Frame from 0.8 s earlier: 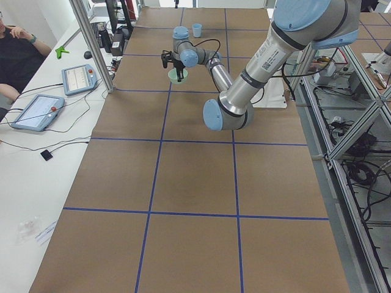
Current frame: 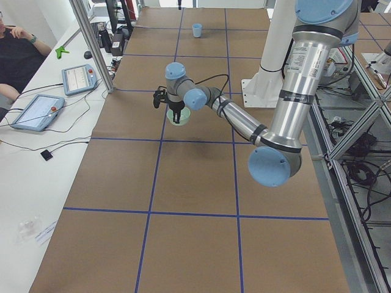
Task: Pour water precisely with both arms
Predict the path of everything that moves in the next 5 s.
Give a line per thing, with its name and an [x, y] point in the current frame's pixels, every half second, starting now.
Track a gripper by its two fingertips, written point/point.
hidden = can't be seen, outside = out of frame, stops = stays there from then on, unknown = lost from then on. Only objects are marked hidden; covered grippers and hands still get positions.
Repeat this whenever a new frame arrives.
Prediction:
pale green bowl: [178, 116] [186, 143] [188, 153] [189, 161] stops
robot's left gripper: [178, 123]/[178, 122] [187, 150]/[187, 150] [188, 167]/[188, 167] [187, 172]/[188, 163] [176, 171]/[178, 154] [150, 167]/[158, 151] [157, 195]/[164, 175] [162, 209]/[168, 187] [158, 204]/[163, 183] stops
robot's right gripper: [181, 10]/[181, 5] [181, 10]/[181, 5] [181, 9]/[181, 4] [180, 9]/[180, 4] [180, 9]/[180, 4] [182, 10]/[182, 5] [187, 10]/[187, 5] [191, 10]/[191, 6] [191, 11]/[192, 7] [192, 9]/[193, 5] [194, 6]/[195, 0]

